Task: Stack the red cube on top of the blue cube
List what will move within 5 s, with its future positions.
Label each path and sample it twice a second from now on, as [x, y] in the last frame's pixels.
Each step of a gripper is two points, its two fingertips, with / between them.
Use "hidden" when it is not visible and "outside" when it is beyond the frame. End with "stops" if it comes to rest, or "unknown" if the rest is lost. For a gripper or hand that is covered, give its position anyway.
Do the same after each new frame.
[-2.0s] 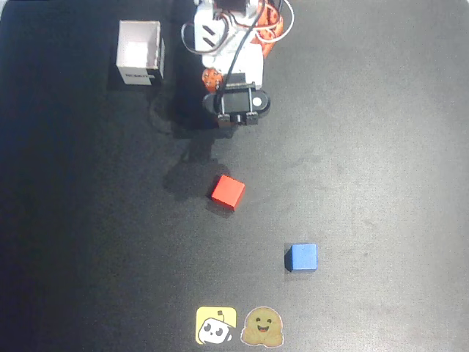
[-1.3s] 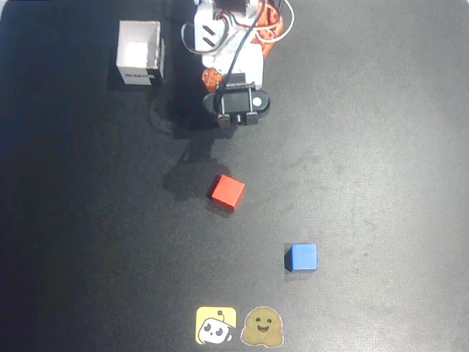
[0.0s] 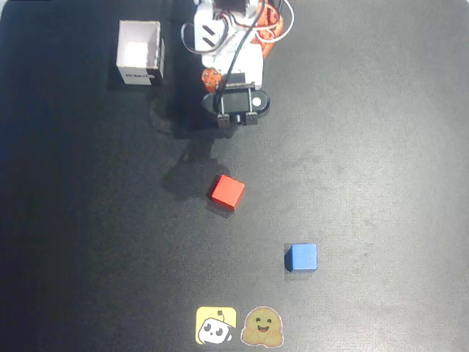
gripper: [235, 116]/[235, 116] [235, 119]/[235, 119] [228, 143]/[228, 143] [226, 193]/[226, 193] [231, 194]/[231, 194] [227, 190]/[226, 190] [231, 191]/[231, 191] [233, 178]/[232, 178] [233, 174]/[233, 174] [234, 176]/[222, 192] [242, 173]/[226, 198]

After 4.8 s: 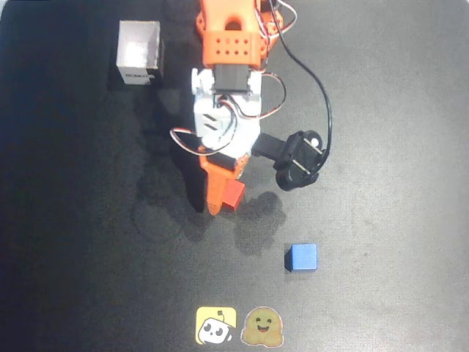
red cube: [228, 193] [228, 193] [229, 188] [231, 181] [242, 183] [274, 200] [311, 216] [309, 229] [302, 241] [303, 249] [306, 251]
gripper: [238, 175]/[222, 199] [241, 178]/[225, 203] [241, 181]/[234, 192] [241, 171]/[228, 176] [250, 183]/[234, 183] [289, 200]/[273, 199] [322, 207]/[306, 206] [323, 226]/[306, 225] [315, 241]/[299, 240] [315, 249]/[299, 247] [319, 252]/[303, 250]

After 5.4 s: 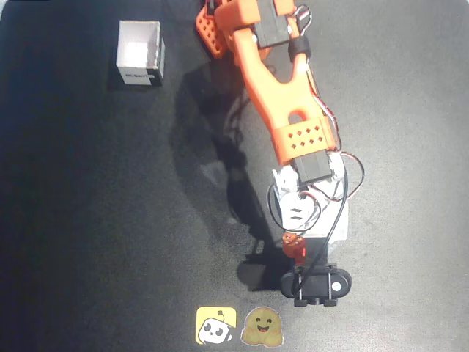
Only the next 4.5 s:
gripper: [321, 253]/[305, 252] [322, 255]/[306, 253] [323, 257]/[305, 256] [323, 259]/[295, 257] [332, 278]/[299, 280] [295, 232]/[285, 233] [254, 166]/[254, 166] [242, 137]/[242, 137] [237, 116]/[237, 116] [238, 116]/[238, 116]

